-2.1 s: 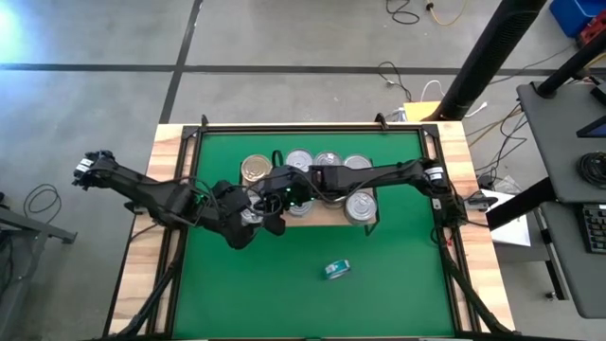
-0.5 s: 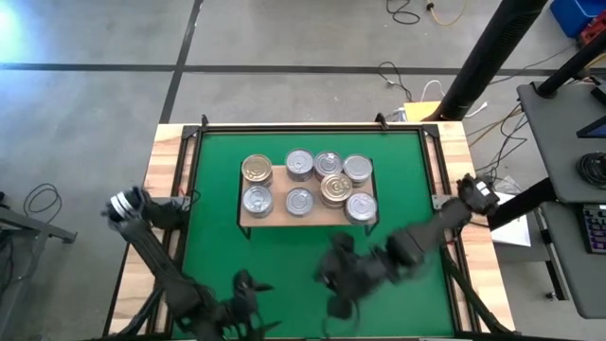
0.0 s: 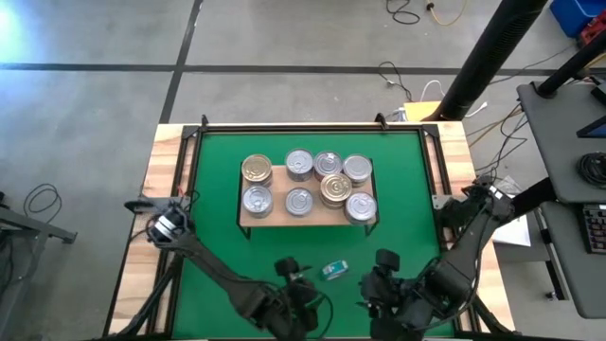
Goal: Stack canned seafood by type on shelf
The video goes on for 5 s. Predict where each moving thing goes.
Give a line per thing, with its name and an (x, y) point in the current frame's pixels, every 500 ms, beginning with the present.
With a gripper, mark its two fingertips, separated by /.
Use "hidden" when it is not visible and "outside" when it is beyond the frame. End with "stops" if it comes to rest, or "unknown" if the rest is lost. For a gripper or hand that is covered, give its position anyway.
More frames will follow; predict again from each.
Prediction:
teal-labelled seafood can: (336, 269) (336, 269) (338, 268) (332, 262) (313, 247) (309, 219) (275, 190) (276, 195) (289, 207) (297, 212) (296, 207)
robot's left gripper: (310, 270)/(320, 299) (321, 258)/(333, 280) (327, 262)/(335, 276) (338, 273)/(344, 278) (321, 249)/(327, 251) (313, 222)/(319, 220) (280, 193)/(286, 190) (295, 203)/(296, 198) (302, 214)/(302, 211) (297, 215)/(296, 211) (298, 210)/(298, 207)
robot's right gripper: (357, 303)/(359, 288) (382, 315)/(381, 283) (397, 312)/(393, 282) (399, 302)/(396, 277) (376, 292)/(372, 271) (342, 250)/(338, 233) (334, 237)/(330, 223) (328, 237)/(325, 225) (317, 229)/(315, 217) (306, 210)/(306, 204) (297, 212)/(297, 210)

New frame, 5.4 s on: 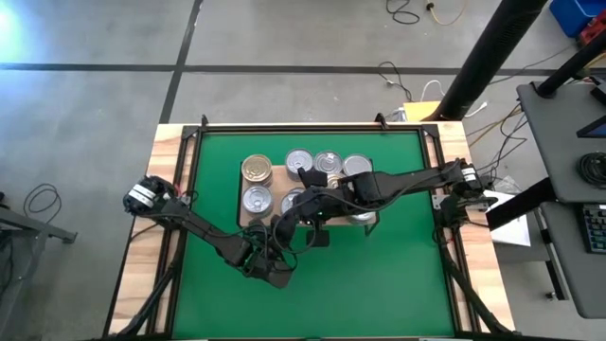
robot's left gripper: (298, 210)/(299, 207) (300, 214)/(302, 211) (302, 213)/(304, 211) (300, 209)/(303, 207) (303, 208)/(305, 206) (296, 203)/(302, 199) (295, 206)/(302, 201) (292, 216)/(306, 208) (289, 220)/(304, 211) (287, 217)/(304, 209) (289, 222)/(308, 230)
robot's right gripper: (297, 213)/(297, 210) (297, 215)/(297, 212) (300, 214)/(300, 212) (302, 210)/(302, 207) (303, 213)/(304, 203) (309, 218)/(309, 204) (306, 216)/(306, 201) (307, 216)/(306, 201) (312, 217)/(311, 200) (323, 232)/(319, 214) (346, 232)/(341, 212)

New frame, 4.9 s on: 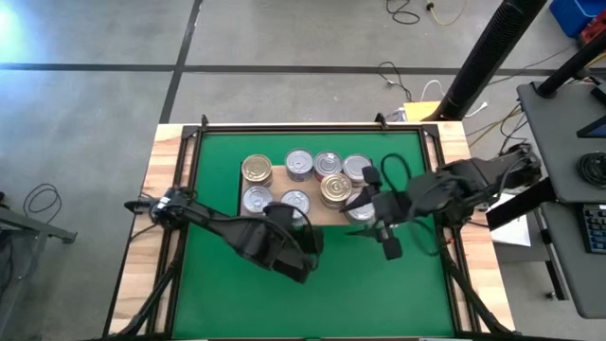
robot's left gripper: (288, 223)/(308, 224) (276, 193)/(284, 207) (225, 156)/(227, 161) (219, 169)/(220, 173) (214, 180)/(215, 184) (231, 196)/(230, 200) (236, 201)/(236, 205) (237, 216)/(236, 220) stops
robot's right gripper: (345, 233)/(340, 213) (353, 216)/(351, 203) (377, 167)/(377, 167) (373, 172)/(373, 172) (385, 199)/(385, 198) (395, 197)/(395, 197) (385, 206)/(385, 205) (385, 199)/(385, 199) stops

